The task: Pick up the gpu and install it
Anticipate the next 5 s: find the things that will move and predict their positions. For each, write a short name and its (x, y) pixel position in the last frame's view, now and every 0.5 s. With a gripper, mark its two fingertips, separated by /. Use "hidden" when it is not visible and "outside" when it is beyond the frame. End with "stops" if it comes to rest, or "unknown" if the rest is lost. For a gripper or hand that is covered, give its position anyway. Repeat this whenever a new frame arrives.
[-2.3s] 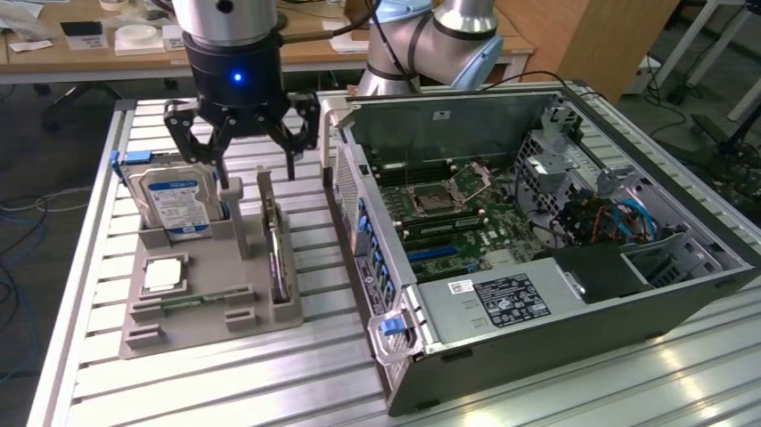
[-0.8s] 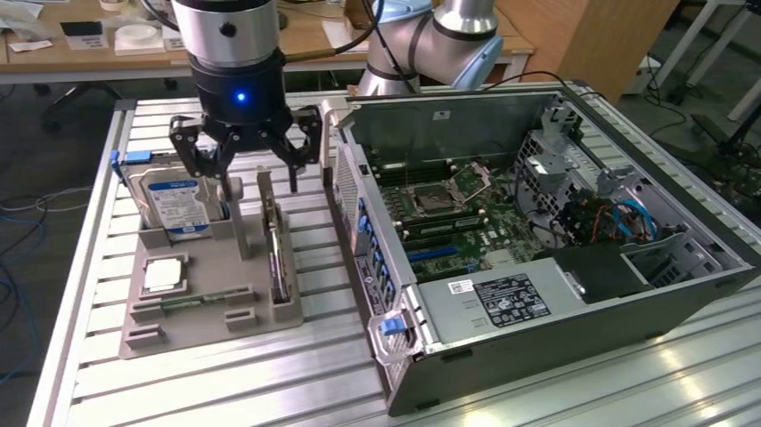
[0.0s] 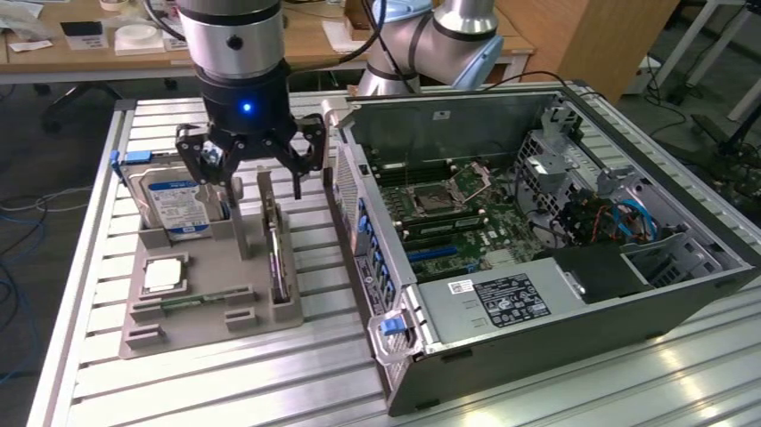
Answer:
gripper: (294, 195)/(236, 202) (296, 199)/(239, 206) (297, 202)/(240, 209) (297, 202)/(240, 210) (297, 202)/(240, 210) (297, 204)/(241, 211) (297, 208)/(242, 216) (298, 213)/(243, 221) (298, 217)/(244, 225) (298, 221)/(244, 229) (298, 226)/(245, 233)

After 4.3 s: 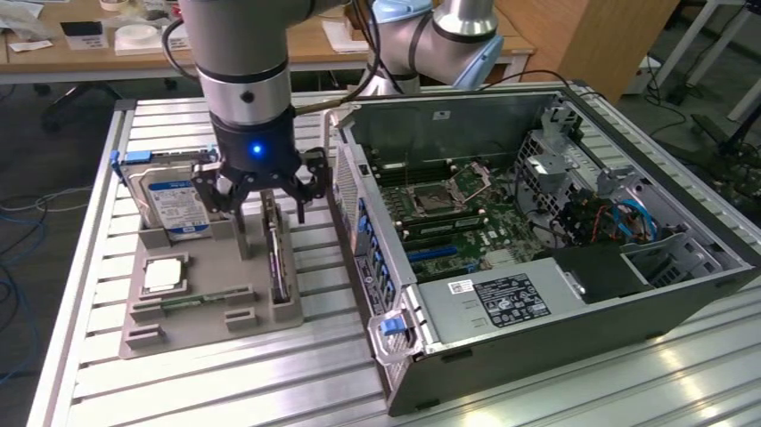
gripper: (298, 219)/(244, 227) (298, 224)/(245, 232) (298, 229)/(245, 236) (299, 236)/(246, 244) (299, 241)/(247, 250) (299, 246)/(248, 254) (300, 250)/(249, 258) (300, 254)/(250, 262) (300, 257)/(251, 266) stops

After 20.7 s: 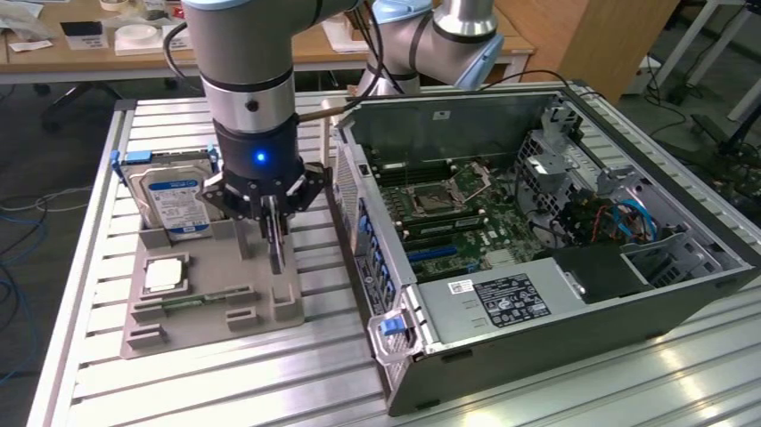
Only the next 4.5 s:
graphics card: (272, 215) (272, 212) (272, 210) (272, 209) (271, 206) (271, 204) (271, 202) stops
gripper: (281, 231)/(266, 233) (281, 230)/(266, 232) (281, 228)/(266, 230) (281, 225)/(265, 228) (280, 223)/(265, 225) (280, 221)/(265, 223) (280, 219)/(264, 221) stops

